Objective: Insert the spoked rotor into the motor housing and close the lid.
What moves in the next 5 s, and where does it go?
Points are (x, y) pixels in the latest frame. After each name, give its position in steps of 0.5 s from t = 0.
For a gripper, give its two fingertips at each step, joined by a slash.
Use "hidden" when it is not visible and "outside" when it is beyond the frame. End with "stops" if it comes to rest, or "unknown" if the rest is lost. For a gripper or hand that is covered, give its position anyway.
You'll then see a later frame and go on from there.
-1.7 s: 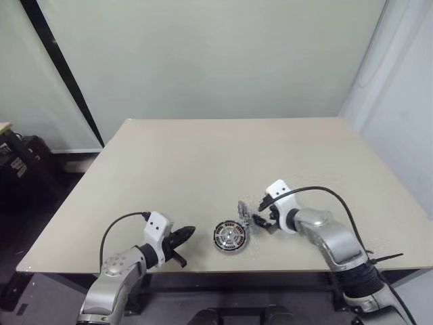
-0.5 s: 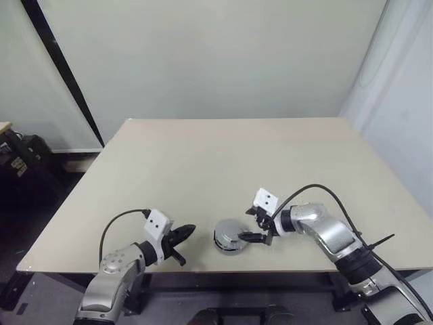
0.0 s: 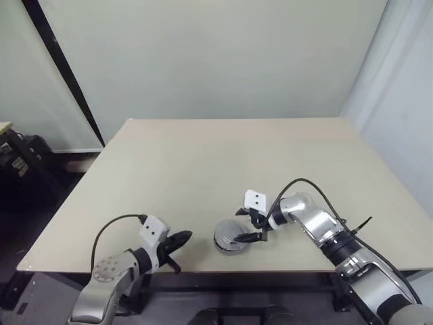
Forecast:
left gripper: (192, 232)/(190, 234) (197, 238)/(195, 240) (202, 243)/(199, 245) (205, 245)/(202, 247) (206, 246)/(203, 248) (206, 246)/(204, 248) (206, 246)/(204, 248) (207, 245)/(204, 247) (207, 245)/(205, 247) stops
right gripper: (233, 240)/(235, 215) (231, 245)/(233, 220) (229, 246)/(231, 223) (227, 242)/(231, 222) stops

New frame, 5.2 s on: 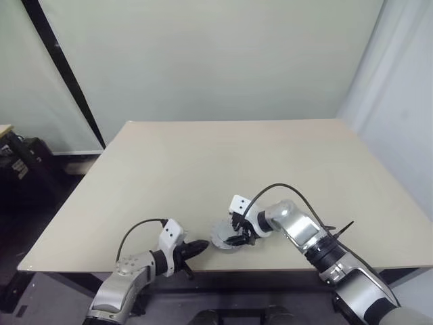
left gripper: (210, 242)/(207, 244) (210, 242)/(207, 244) (210, 239)/(208, 241) (212, 236)/(209, 238) (218, 232)/(215, 235) (219, 232)/(216, 235) (219, 232)/(216, 235) (219, 232)/(216, 235) (219, 232)/(216, 235) (214, 232)/(212, 234) (214, 234)/(210, 229)
right gripper: (224, 242)/(231, 221) (222, 242)/(229, 221) (224, 242)/(230, 221) (225, 242)/(230, 221) (227, 243)/(231, 222) (223, 233)/(237, 217) (236, 219)/(252, 225) (236, 223)/(250, 235) (233, 225)/(245, 242) (238, 227)/(241, 234) (237, 229)/(240, 235)

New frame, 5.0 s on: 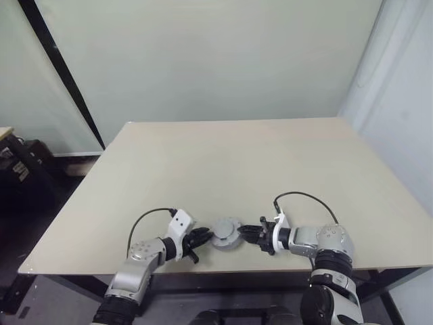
round grey lid: (225, 231) (222, 232) (219, 229) (218, 220) (213, 218) (212, 218) (214, 218) (216, 217) (220, 217) (180, 199) (156, 195)
round metal motor housing: (226, 234) (223, 235) (220, 232) (218, 224) (214, 222) (213, 222) (215, 221) (217, 220) (221, 220) (181, 201) (158, 197)
left gripper: (214, 234)/(210, 229) (201, 220)/(187, 216) (196, 212)/(178, 213) (199, 213)/(188, 217) (199, 204)/(191, 216) (207, 206)/(202, 220) (212, 208)/(207, 220) (212, 208)/(208, 220) (214, 209)/(210, 219) (178, 191)/(177, 202) (158, 188)/(156, 199)
right gripper: (237, 229)/(240, 235) (235, 230)/(237, 236) (231, 230)/(233, 234) (230, 223)/(232, 228) (227, 220)/(229, 226) (227, 220)/(229, 226) (226, 219)/(230, 227) (225, 217)/(231, 228) (226, 209)/(235, 227) (225, 209)/(241, 208) (222, 218)/(238, 203)

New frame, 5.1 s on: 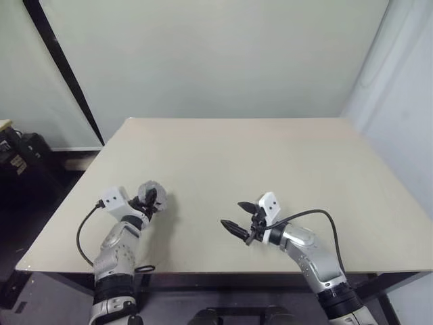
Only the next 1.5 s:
round grey lid: (152, 195) (144, 203) (141, 205) (141, 206)
round metal motor housing: (154, 197) (147, 206) (143, 208) (142, 209)
left gripper: (154, 188)/(153, 200) (151, 194)/(150, 205) (169, 193)/(160, 197) (199, 194)/(177, 185)
right gripper: (221, 221)/(237, 203) (223, 222)/(239, 204) (234, 215)/(251, 200) (248, 206)/(267, 196)

